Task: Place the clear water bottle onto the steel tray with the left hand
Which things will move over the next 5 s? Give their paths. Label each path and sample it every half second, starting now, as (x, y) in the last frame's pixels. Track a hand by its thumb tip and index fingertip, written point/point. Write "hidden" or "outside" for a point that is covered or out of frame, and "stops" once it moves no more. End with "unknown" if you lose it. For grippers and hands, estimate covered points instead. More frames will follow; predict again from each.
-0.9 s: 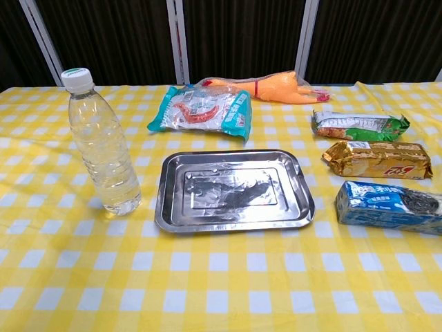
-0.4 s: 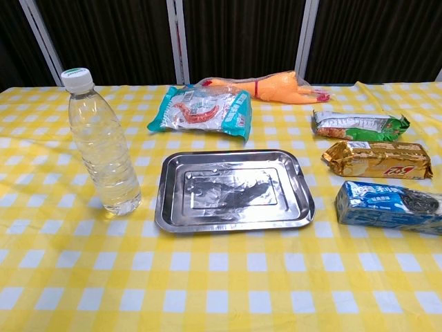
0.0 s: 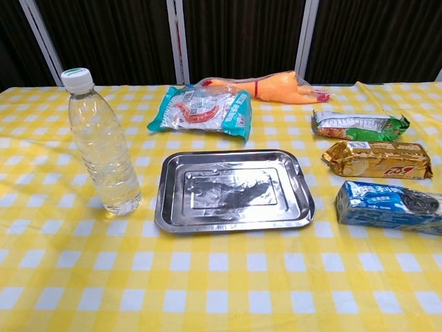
clear water bottle: (102, 145) (102, 145) (102, 145) (103, 145) (100, 112) (129, 90) (172, 40) (139, 83) (134, 72) (200, 76) (133, 58)
left robot hand: outside (35, 170)/(59, 120) (86, 174)/(99, 129) (119, 178)/(131, 149) (120, 146)/(130, 124) (150, 122)/(157, 103) (191, 66)/(199, 48) (157, 114)/(163, 96) (154, 107)/(162, 86) (219, 111)/(226, 90) (157, 94)/(163, 72)

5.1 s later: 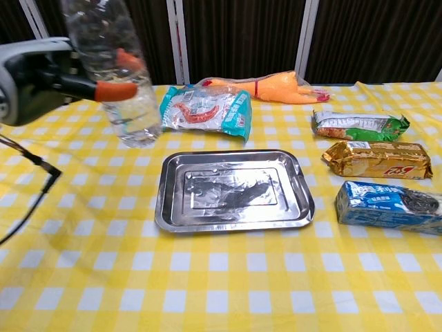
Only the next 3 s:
clear water bottle: (113, 53) (163, 93) (150, 95) (210, 122) (226, 136) stops
left robot hand: (137, 89)/(143, 67) (186, 125)/(191, 104) (172, 127)/(171, 105) (229, 150)/(227, 130) (245, 183)/(233, 132) (186, 179)/(182, 115) outside

